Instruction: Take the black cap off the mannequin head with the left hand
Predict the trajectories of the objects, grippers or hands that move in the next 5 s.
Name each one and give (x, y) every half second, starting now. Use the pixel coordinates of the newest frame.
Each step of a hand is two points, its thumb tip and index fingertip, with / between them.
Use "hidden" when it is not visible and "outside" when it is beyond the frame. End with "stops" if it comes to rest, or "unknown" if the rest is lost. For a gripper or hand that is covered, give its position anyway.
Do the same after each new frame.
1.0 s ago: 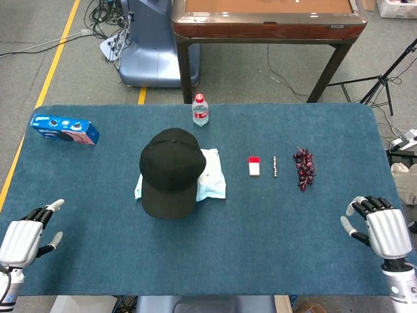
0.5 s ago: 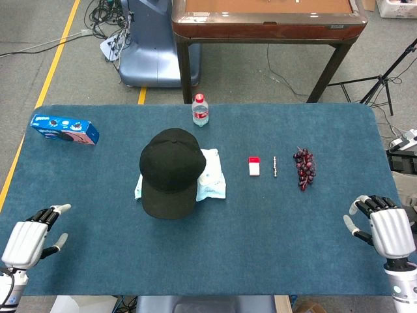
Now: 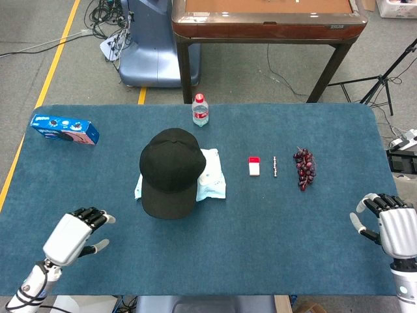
black cap: (171, 173) (171, 173) (171, 173) (171, 173) (173, 172) (173, 170) (173, 170) (173, 167) (173, 166) (173, 163) (172, 155)
left robot hand: (108, 241)/(114, 221) (143, 234)/(152, 218) (157, 226)/(164, 210) (167, 221)/(175, 205) (173, 220)/(182, 202) (177, 215)/(186, 194) (175, 215)/(184, 196) (172, 209)/(181, 196) (170, 207)/(178, 196) (168, 201)/(176, 191) (163, 188)/(171, 177)
right robot hand: (351, 214)/(358, 211) (356, 213)/(363, 210) stops

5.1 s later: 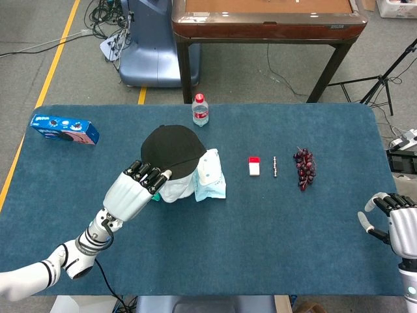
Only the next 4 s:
black cap: (172, 153) (167, 135) (143, 119) (122, 129) (109, 158) (99, 167) (96, 184) (105, 202) (105, 202)
left robot hand: (162, 185)/(170, 173) (154, 164)/(163, 152) (134, 141)/(140, 128) (116, 152)/(122, 141) (104, 184)/(111, 174) (97, 197)/(104, 189) (97, 216)/(105, 203) (84, 234)/(97, 212) (69, 239)/(76, 205)

